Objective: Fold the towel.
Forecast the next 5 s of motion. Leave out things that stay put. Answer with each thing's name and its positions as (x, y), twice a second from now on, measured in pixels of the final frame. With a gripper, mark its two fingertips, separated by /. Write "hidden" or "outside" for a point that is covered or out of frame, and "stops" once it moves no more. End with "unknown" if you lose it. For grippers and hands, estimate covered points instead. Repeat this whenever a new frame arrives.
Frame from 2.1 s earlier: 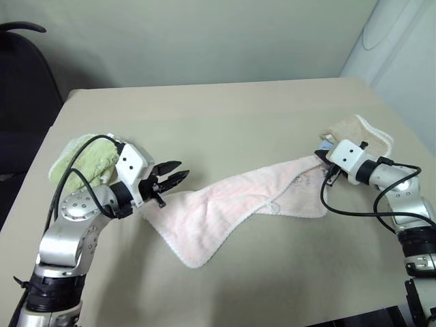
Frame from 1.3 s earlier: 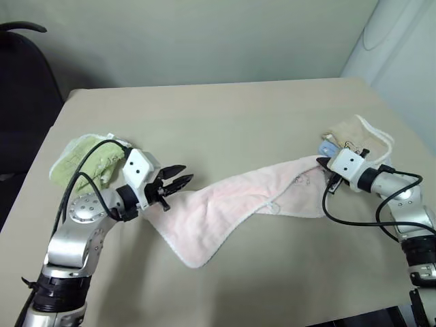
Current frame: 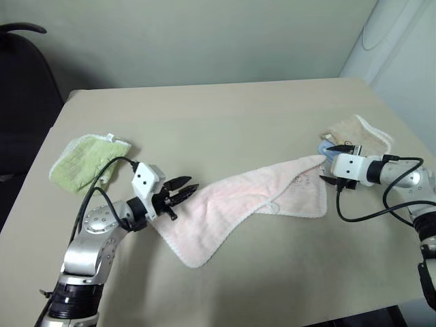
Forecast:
pink towel: (233, 204) (233, 204) (233, 204) (233, 204) (233, 204) (234, 204) (237, 202) (240, 189) (237, 139) (238, 123) (234, 145)
left gripper: (191, 178)/(199, 185) (197, 179)/(203, 187) (197, 193)/(200, 210) (202, 230)/(193, 273) (204, 249)/(191, 291) (206, 251)/(199, 277) (202, 251)/(200, 258) (191, 199)/(191, 202) (164, 80)/(165, 83) (146, 117)/(147, 120) (148, 132)/(149, 134)
right gripper: (320, 176)/(326, 149) (313, 166)/(315, 145) (313, 157)/(312, 155) (313, 159)/(312, 157) (316, 165)/(315, 161) (317, 165)/(317, 161) (318, 162)/(317, 159) (322, 151)/(321, 148) (338, 114)/(338, 110) (334, 142)/(336, 138) (323, 144)/(325, 140)

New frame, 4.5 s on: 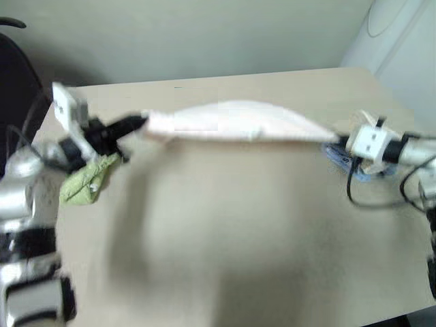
pink towel: (238, 123) (234, 145) (229, 166) (230, 172) (232, 173) (232, 173) (232, 173) (231, 173) (228, 172) (233, 172) (250, 170)
left gripper: (146, 117)/(147, 120) (148, 132)/(149, 134) (150, 147)/(151, 149) (149, 154)/(158, 160) (146, 158)/(166, 171) (159, 161)/(178, 179) (172, 165)/(190, 187) (198, 163)/(214, 189) (215, 166)/(230, 191) stops
right gripper: (334, 142)/(336, 138) (323, 144)/(325, 140) (311, 146)/(315, 142) (304, 153)/(310, 142) (303, 158)/(312, 138) (310, 160)/(317, 150) (316, 161)/(322, 163) (311, 171)/(320, 186) (304, 162)/(311, 179) (311, 161)/(316, 170) (326, 146)/(331, 152)

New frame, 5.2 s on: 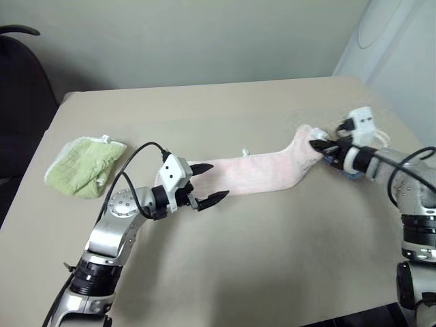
pink towel: (245, 171) (234, 174) (226, 176) (226, 176) (226, 176) (230, 176) (231, 175) (222, 178) (216, 180) (217, 181) (224, 180)
left gripper: (213, 166)/(229, 191) (212, 167)/(229, 191) (208, 165)/(226, 189) (196, 183)/(201, 199) (183, 196)/(179, 205) (183, 179)/(174, 199) (176, 174)/(173, 184) (160, 185)/(156, 198) (151, 189)/(145, 206) (154, 188)/(146, 207) (164, 184)/(155, 204)
right gripper: (309, 142)/(314, 146) (266, 164)/(271, 161) (240, 161)/(252, 146) (252, 164)/(260, 158) (263, 157)/(266, 158) (264, 136)/(266, 138) (264, 134)/(267, 136) (263, 134)/(266, 136) (262, 136)/(265, 138) (261, 138)/(264, 140) (261, 140)/(263, 142)

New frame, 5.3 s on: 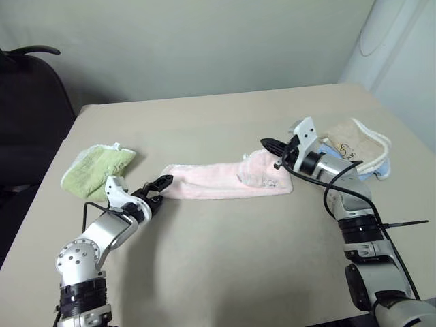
pink towel: (231, 178) (229, 179) (232, 174) (244, 170) (256, 167) (257, 169) (256, 169) (258, 169) (259, 170) (260, 170) (262, 170)
left gripper: (173, 176)/(163, 198) (164, 189)/(162, 195) (168, 167)/(167, 172) (227, 153)/(225, 160) (285, 155)/(283, 158) (285, 157)/(280, 159) (250, 137)/(236, 134) (248, 163)/(242, 161) (244, 172)/(242, 171) (240, 168)/(237, 170) (248, 166)/(244, 170)
right gripper: (260, 140)/(263, 142) (261, 141)/(264, 143) (260, 141)/(263, 143) (280, 127)/(283, 128) (307, 113)/(310, 114) (312, 122)/(316, 122) (294, 133)/(297, 134) (273, 158)/(276, 158) (269, 164)/(272, 165) (278, 157)/(280, 158) (283, 152)/(286, 153)

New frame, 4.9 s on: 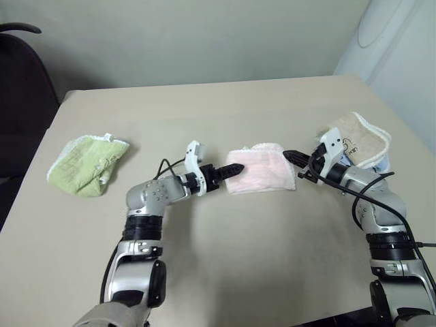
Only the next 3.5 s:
pink towel: (260, 170) (270, 169) (279, 170) (279, 171) (225, 119) (172, 129) (120, 140) (100, 139)
left gripper: (244, 166)/(240, 170) (263, 164)/(258, 171) (270, 174)/(264, 178) (266, 175)/(262, 181) (219, 112)/(216, 121) (169, 124)/(167, 133) (119, 135)/(117, 144) (93, 125)/(92, 136)
right gripper: (283, 152)/(285, 153) (283, 151)/(286, 153) (282, 151)/(285, 152) (288, 144)/(291, 144) (312, 119)/(315, 120) (305, 121)/(308, 122) (298, 124)/(301, 125) (294, 125)/(296, 126)

